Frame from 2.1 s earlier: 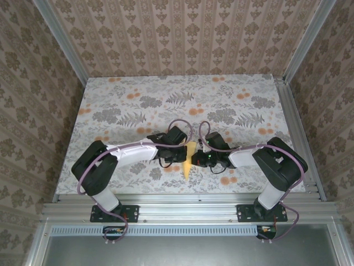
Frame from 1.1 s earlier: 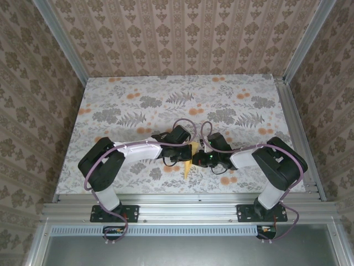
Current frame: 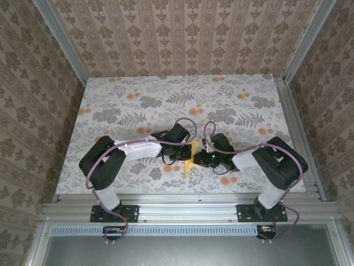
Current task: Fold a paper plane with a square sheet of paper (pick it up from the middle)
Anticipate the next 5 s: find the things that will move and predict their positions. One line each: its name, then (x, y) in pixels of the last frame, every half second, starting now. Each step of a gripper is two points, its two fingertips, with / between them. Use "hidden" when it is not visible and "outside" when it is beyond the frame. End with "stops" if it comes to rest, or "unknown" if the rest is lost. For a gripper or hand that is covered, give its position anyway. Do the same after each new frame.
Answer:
robot's left gripper: (189, 157)/(189, 157) (189, 157)/(189, 157) (191, 158)/(191, 158) (191, 159)/(191, 159) (191, 160)/(192, 160) (191, 158)/(196, 159) (193, 160)/(195, 160) (194, 160)/(196, 161) (195, 161)/(196, 161) (193, 160)/(196, 160) (189, 162)/(193, 164)
robot's right gripper: (192, 161)/(193, 161) (194, 160)/(194, 160) (194, 159)/(194, 160) (194, 159)/(194, 159) (196, 158)/(196, 158) (200, 152)/(200, 152) (200, 154)/(200, 154) (198, 155)/(198, 155) (198, 156)/(198, 156) stops

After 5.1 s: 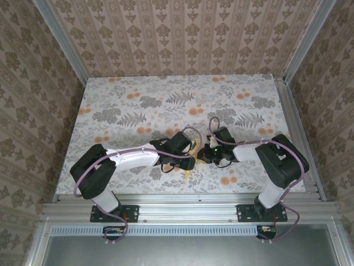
robot's left gripper: (188, 163)/(192, 165) (186, 166)/(190, 167) (184, 167)/(188, 168) (184, 166)/(187, 167) (184, 166)/(187, 167) (183, 166)/(187, 167) (183, 164)/(187, 165) (188, 173)/(192, 174) (185, 174)/(189, 175) (182, 174)/(185, 176) (181, 174)/(184, 175)

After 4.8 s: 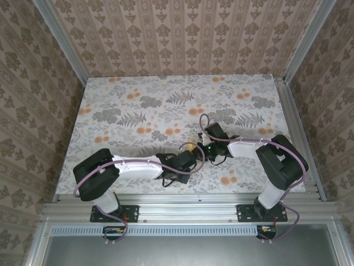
robot's left gripper: (181, 174)/(185, 175) (180, 173)/(183, 174) (176, 175)/(179, 176) (174, 170)/(180, 172) (173, 164)/(178, 165) (177, 165)/(179, 165) (177, 166)/(180, 167) (173, 163)/(177, 163) (175, 166)/(177, 167) stops

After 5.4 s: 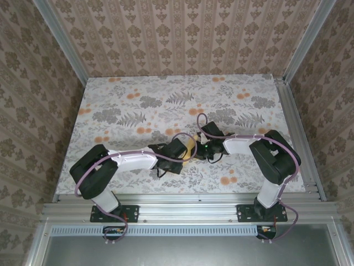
robot's left gripper: (175, 167)/(177, 168) (175, 167)/(177, 168) (175, 167)/(177, 168) (175, 167)/(177, 168) (175, 167)/(177, 168) (175, 168)/(177, 168) (175, 168)/(177, 168) (175, 166)/(178, 167) (177, 156)/(180, 156) (179, 153)/(180, 153) (179, 149)/(180, 149)
robot's right gripper: (191, 157)/(191, 157) (190, 155)/(191, 155) (190, 155)/(190, 155) (189, 154)/(191, 155) (194, 155)/(196, 156) (186, 158)/(187, 158) (183, 155)/(183, 155) stops

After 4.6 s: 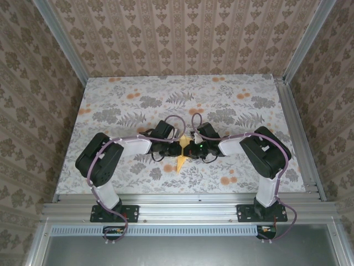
robot's left gripper: (178, 152)/(180, 152) (179, 149)/(180, 149) (179, 147)/(181, 147) (181, 136)/(183, 135) (180, 132)/(182, 131) (182, 141)/(184, 141) (184, 140)/(186, 140) (186, 134)/(188, 133) (188, 130)/(190, 129) (181, 120)/(183, 119) (175, 147)/(177, 146)

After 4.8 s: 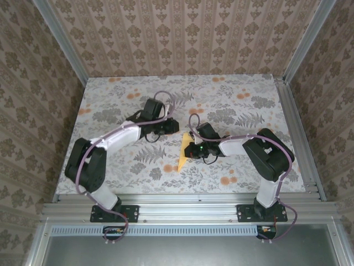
yellow folded paper: (186, 148) (186, 148) (186, 148) (186, 148) (186, 148) (186, 149) (189, 153) (191, 156) (192, 158) (191, 158) (189, 158)
robot's left gripper: (176, 129)/(178, 128) (178, 160)/(180, 160) (179, 165)/(181, 164) (182, 166)/(184, 165) (184, 172)/(186, 172) (184, 174)/(186, 174) (179, 163)/(182, 163) (175, 162)/(183, 163) (182, 164)/(190, 165) (182, 164)/(184, 164) (181, 165)/(183, 165)
robot's right gripper: (185, 156)/(185, 156) (185, 156)/(185, 156) (185, 156)/(185, 157) (185, 156)/(185, 157) (185, 157)/(186, 157) (186, 157)/(186, 157) (188, 159)/(189, 159) (196, 152)/(200, 154) (201, 156)/(206, 158) (193, 161)/(199, 163) (187, 162)/(193, 164)

